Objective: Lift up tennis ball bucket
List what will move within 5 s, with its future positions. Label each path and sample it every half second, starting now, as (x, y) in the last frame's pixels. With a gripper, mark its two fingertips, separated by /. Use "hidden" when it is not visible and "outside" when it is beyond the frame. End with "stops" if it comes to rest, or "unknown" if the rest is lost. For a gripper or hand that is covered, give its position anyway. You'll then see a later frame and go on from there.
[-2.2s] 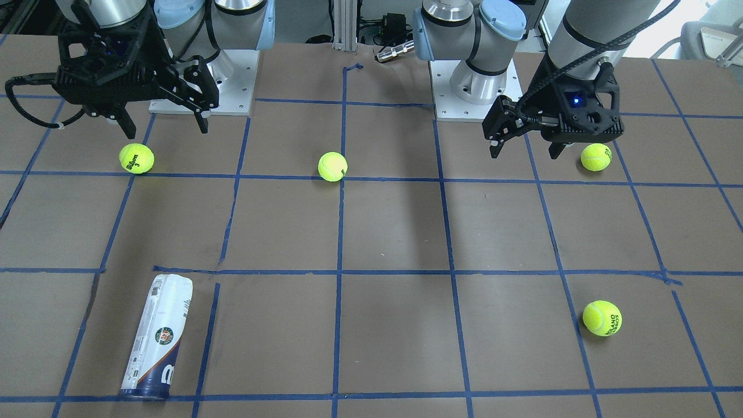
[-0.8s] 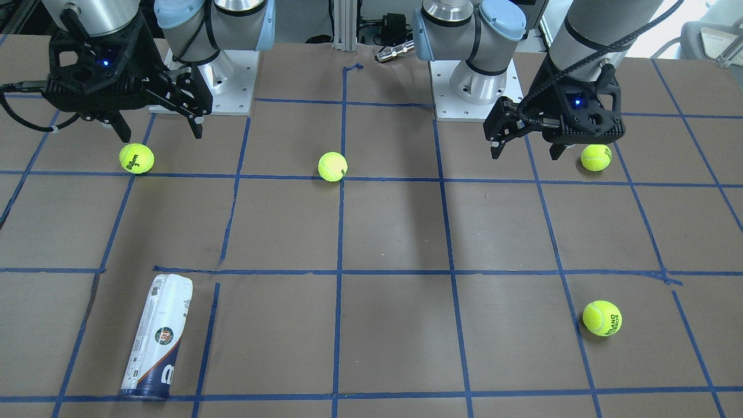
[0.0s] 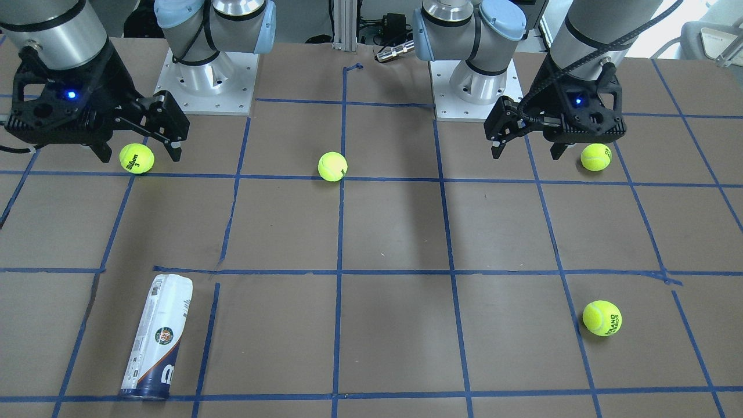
white and blue tennis ball can: (158, 336) (158, 336) (158, 336) (158, 336) (158, 336) (158, 336) (158, 336) (159, 336) (172, 330) (227, 308) (281, 286)
robot's right gripper: (176, 160)/(111, 161) (167, 254)/(108, 253) (167, 323)/(116, 321) (176, 335)/(128, 333) (185, 334)/(139, 332) (188, 332)/(145, 331) (188, 332)/(150, 331) (187, 333)/(149, 332) (192, 332)/(155, 333) (245, 308)/(207, 319) (316, 269)/(286, 291)

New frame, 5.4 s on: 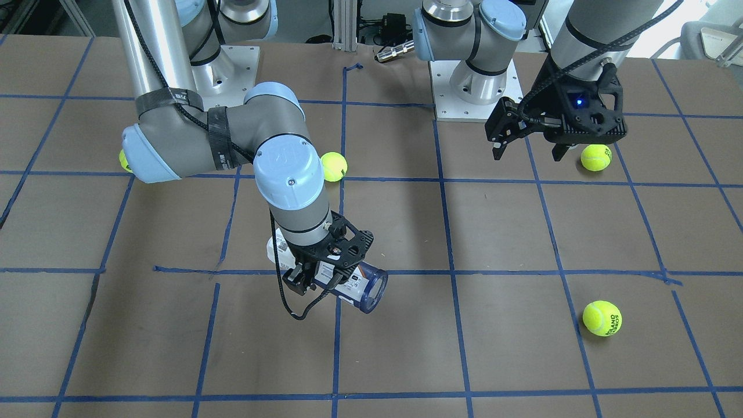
white and blue tennis ball can: (326, 268) (349, 263) (366, 261) (374, 267) (381, 272) (384, 275) stops
robot's left gripper: (552, 157)/(497, 157) (557, 157)/(503, 157) (581, 158)/(526, 158) (590, 159)/(536, 159) (590, 159)/(536, 158) (588, 159)/(534, 158) (591, 159)/(538, 159) (590, 159)/(537, 158) (583, 159)/(531, 157) (556, 186)/(510, 181) (505, 230)/(467, 220)
robot's right gripper: (335, 254)/(315, 283) (355, 239)/(347, 271) (365, 253)/(365, 286) (372, 249)/(375, 283) (379, 256)/(381, 290) (385, 260)/(387, 293) (387, 258)/(389, 294) (382, 252)/(382, 292) (350, 236)/(337, 281) (284, 189)/(251, 233) (232, 144)/(183, 181)

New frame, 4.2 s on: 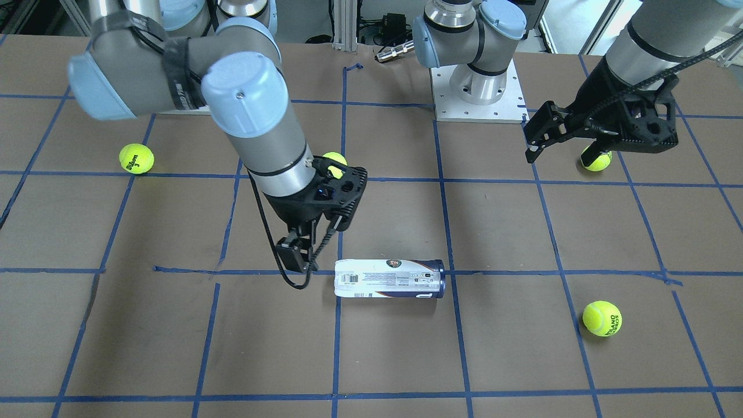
white and blue tennis ball can: (389, 279) (389, 279) (389, 279) (389, 279) (389, 279) (389, 279) (387, 279) (386, 280) (388, 289) (397, 296) (415, 302)
robot's left gripper: (580, 162)/(529, 159) (540, 201)/(497, 195) (495, 240)/(459, 228) (473, 265)/(441, 251) (449, 274)/(421, 259) (435, 272)/(408, 257) (432, 272)/(406, 258) (422, 273)/(414, 270) (421, 281)/(418, 280) (408, 285)/(408, 285) (426, 289)/(426, 289)
robot's right gripper: (334, 222)/(316, 267) (263, 169)/(225, 212) (226, 133)/(172, 164) (211, 124)/(146, 135) (203, 123)/(138, 122) (199, 124)/(135, 118) (199, 130)/(134, 124) stops

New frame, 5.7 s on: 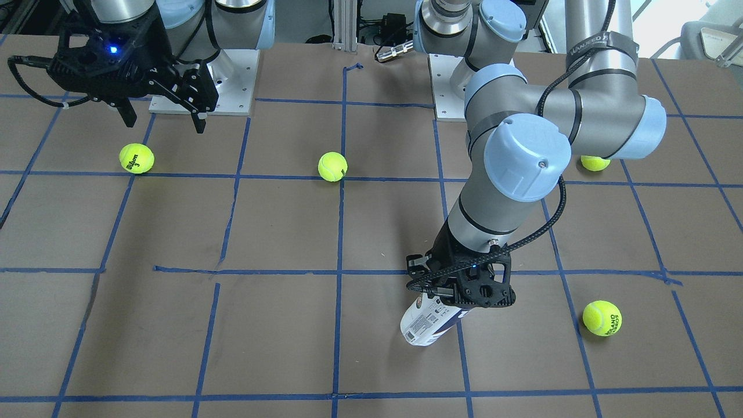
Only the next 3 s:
robot's left gripper: (432, 294)/(432, 294) (424, 289)/(424, 289) (439, 281)/(401, 281) (450, 263)/(395, 262) (501, 213)/(440, 209) (565, 179)/(505, 175) (563, 160)/(506, 157)

